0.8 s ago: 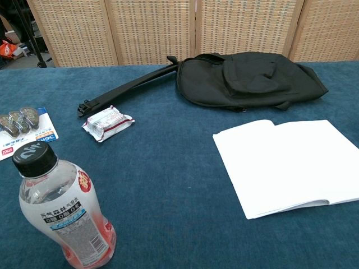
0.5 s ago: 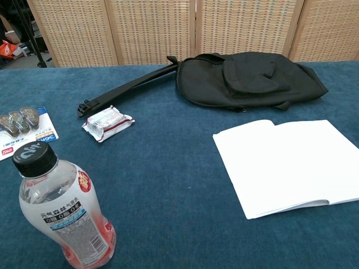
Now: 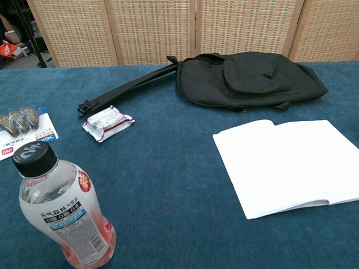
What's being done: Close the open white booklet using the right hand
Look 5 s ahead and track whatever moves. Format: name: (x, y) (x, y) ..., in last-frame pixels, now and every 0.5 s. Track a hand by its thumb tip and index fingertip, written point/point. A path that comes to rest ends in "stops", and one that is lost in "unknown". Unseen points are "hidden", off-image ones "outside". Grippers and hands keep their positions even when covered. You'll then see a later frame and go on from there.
right robot hand: outside outside (358, 206)/(341, 136) (354, 214)/(328, 143) (343, 217)/(317, 148) (332, 218)/(307, 150) (319, 218)/(295, 151) (305, 218)/(282, 151) (294, 216)/(272, 151) (290, 213)/(269, 151) (292, 204)/(272, 148)

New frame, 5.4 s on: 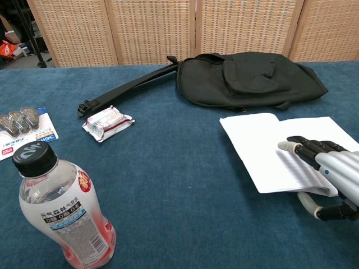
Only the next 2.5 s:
white booklet with yellow spine: (301, 154) (310, 146) (321, 138) (327, 140) (330, 147) (330, 148)
right robot hand: (298, 193)/(278, 145) (310, 176)/(294, 128) (329, 155)/(323, 108) outside outside outside

